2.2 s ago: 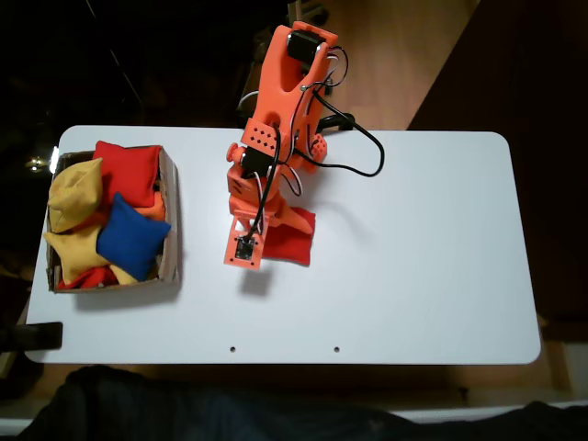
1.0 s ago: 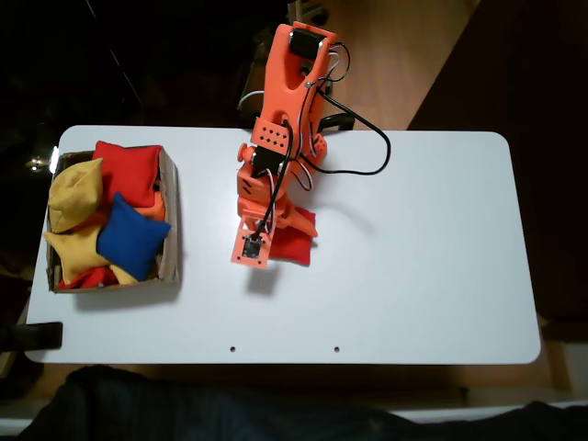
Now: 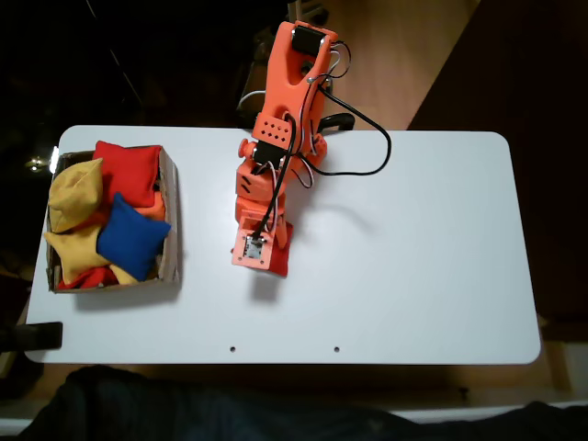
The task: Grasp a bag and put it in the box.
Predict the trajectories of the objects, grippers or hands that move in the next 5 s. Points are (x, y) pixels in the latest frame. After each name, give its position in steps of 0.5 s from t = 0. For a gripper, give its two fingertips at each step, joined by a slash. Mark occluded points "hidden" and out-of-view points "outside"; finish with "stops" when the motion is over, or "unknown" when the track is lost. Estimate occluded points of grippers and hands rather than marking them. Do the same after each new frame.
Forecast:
red bean bag: (266, 241) (257, 243) (254, 245) (253, 251) (248, 259) (235, 255) (199, 244) (163, 233) (131, 224) (114, 221) (96, 218)
gripper: (253, 243)/(276, 248) (251, 245)/(262, 247) (250, 247)/(257, 249) (252, 251)/(257, 253) (244, 257)/(249, 259) (231, 247)/(235, 250) (203, 232)/(206, 236) (164, 223)/(164, 227) (124, 217)/(121, 221) (99, 216)/(94, 220) (94, 214)/(88, 217)

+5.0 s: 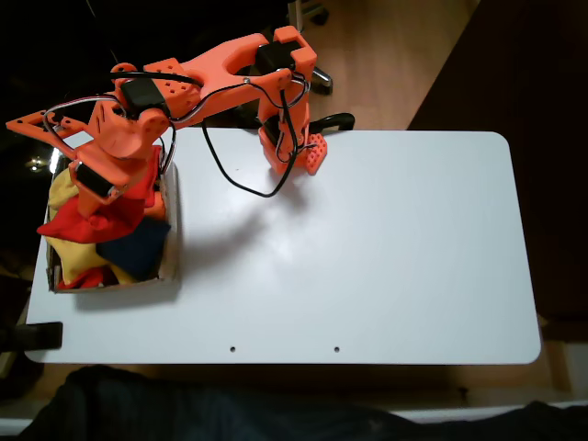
red bean bag: (96, 218) (103, 225) (109, 232) (115, 239) stops
gripper: (94, 214)/(88, 217) (94, 216)/(79, 227) (96, 217)/(57, 242) (108, 210)/(31, 226) (145, 224)/(62, 238) (213, 246)/(160, 271) (260, 258)/(250, 269) (281, 250)/(281, 250) (286, 237)/(286, 237) (289, 225)/(289, 225) (289, 222)/(289, 222)

